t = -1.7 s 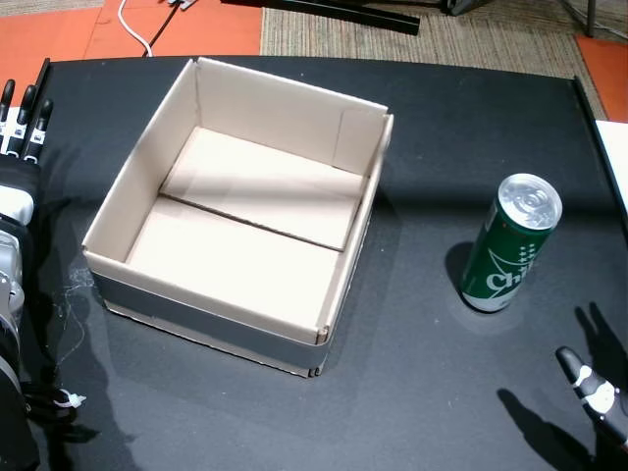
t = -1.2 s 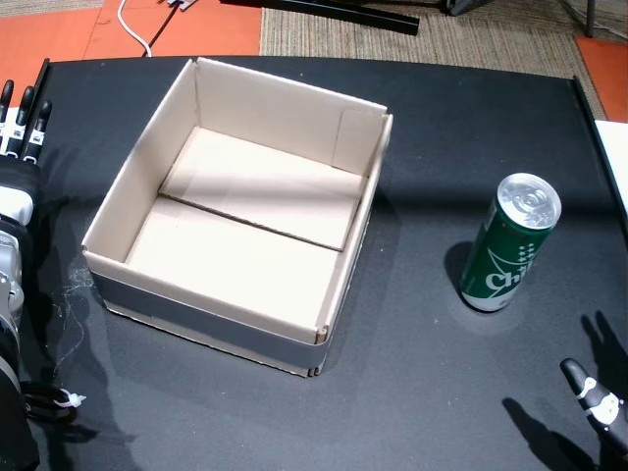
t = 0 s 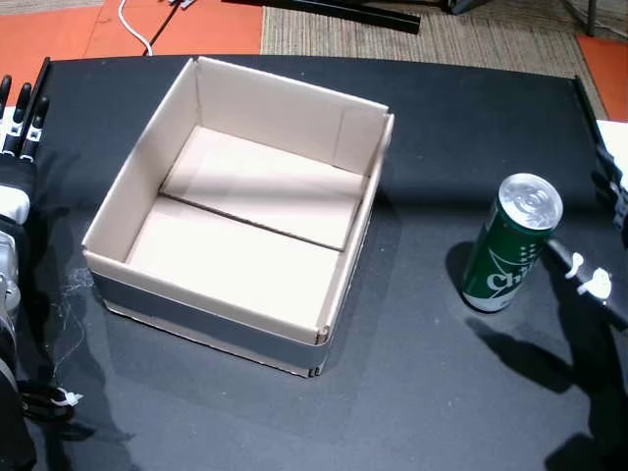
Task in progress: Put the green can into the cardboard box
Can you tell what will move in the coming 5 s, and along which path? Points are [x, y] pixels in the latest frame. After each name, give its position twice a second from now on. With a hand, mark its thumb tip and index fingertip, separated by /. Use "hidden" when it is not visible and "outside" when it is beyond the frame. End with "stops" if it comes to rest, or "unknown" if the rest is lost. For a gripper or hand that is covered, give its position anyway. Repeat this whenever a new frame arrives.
green soda can: [510, 243] [510, 243] [510, 243] [510, 243] [513, 247] [521, 245] [530, 240] [532, 239] [531, 239] stops
right robot hand: [549, 242]/[599, 148] [525, 212]/[569, 126] [500, 181]/[539, 104] [494, 175]/[531, 106] [494, 198]/[525, 120] [496, 191]/[524, 115] [497, 175]/[525, 104] [497, 154]/[512, 71] [508, 192]/[533, 100] [523, 251]/[567, 154] [516, 247]/[561, 159]

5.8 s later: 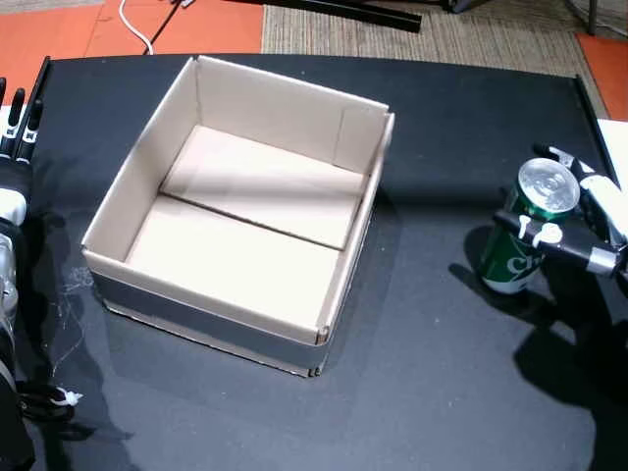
green soda can: [528, 227] [534, 220] [544, 213] [555, 196] [570, 112] [583, 2] hidden hidden hidden [192, 36] [231, 137]
left robot hand: [0, 132]/[0, 89] [0, 132]/[0, 89] [0, 132]/[0, 89] [0, 132]/[0, 89] [0, 132]/[0, 89] [0, 132]/[0, 89] [0, 132]/[0, 89] [0, 133]/[1, 90] [0, 135]/[6, 93] [1, 134]/[13, 95] [3, 131]/[21, 97]
right robot hand: [498, 216]/[536, 148] [501, 206]/[530, 152] [505, 197]/[521, 156] [510, 179]/[515, 152] [526, 112]/[527, 89] [535, 12]/[540, 0] outside outside outside [138, 62]/[147, 34] [183, 179]/[182, 135]

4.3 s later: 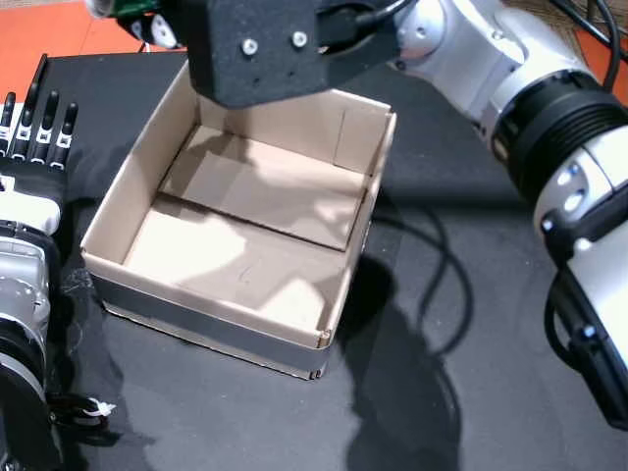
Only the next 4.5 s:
green soda can: [180, 2] [218, 103] [240, 174] [236, 226] [233, 281] [233, 286] [235, 287] [231, 285] stops
left robot hand: [0, 135]/[11, 94] [2, 132]/[18, 96] [7, 130]/[25, 97] [10, 129]/[29, 97] [8, 130]/[26, 99] [2, 135]/[19, 105] [0, 139]/[10, 103] [0, 144]/[2, 102] [0, 148]/[0, 105] [0, 149]/[0, 108]
right robot hand: [124, 24]/[135, 0] [168, 140]/[170, 101] [188, 219]/[189, 162] [188, 242]/[188, 174] [200, 258]/[190, 192] outside outside outside [625, 257]/[626, 231] [584, 269]/[626, 236]

